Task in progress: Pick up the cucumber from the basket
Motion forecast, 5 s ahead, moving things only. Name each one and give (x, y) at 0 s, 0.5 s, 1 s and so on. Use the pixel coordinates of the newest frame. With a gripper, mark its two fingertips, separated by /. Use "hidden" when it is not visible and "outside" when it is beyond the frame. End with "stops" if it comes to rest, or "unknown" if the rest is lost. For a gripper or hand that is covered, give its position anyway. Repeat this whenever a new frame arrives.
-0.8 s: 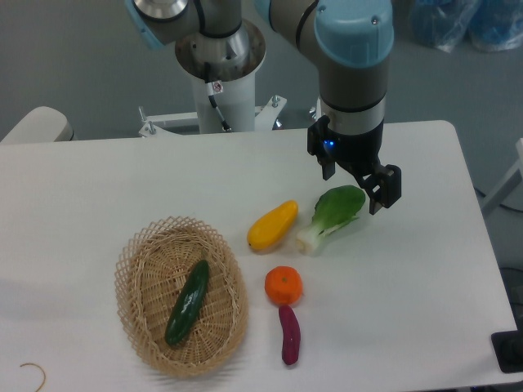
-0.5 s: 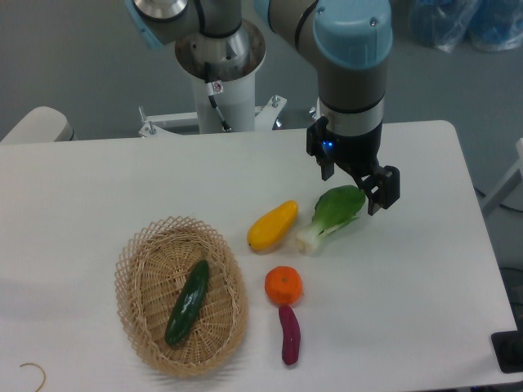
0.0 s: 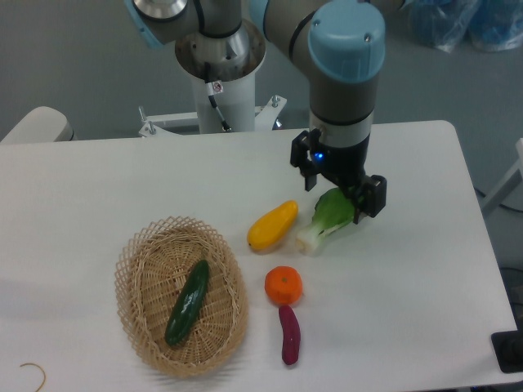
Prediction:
green cucumber: (187, 302) (187, 302) (187, 302) (187, 302) (187, 302) (187, 302) (187, 303) (186, 305) (194, 307) (240, 296) (329, 256)
gripper: (357, 218)/(312, 189) (314, 231)/(266, 208) (261, 262)/(213, 244) (233, 280)/(189, 262) (218, 290)/(178, 275) (208, 295)/(168, 281) (204, 300)/(175, 290) (196, 302)/(182, 297) (196, 307)/(183, 300) (246, 296)/(232, 287) (344, 258)/(330, 248)

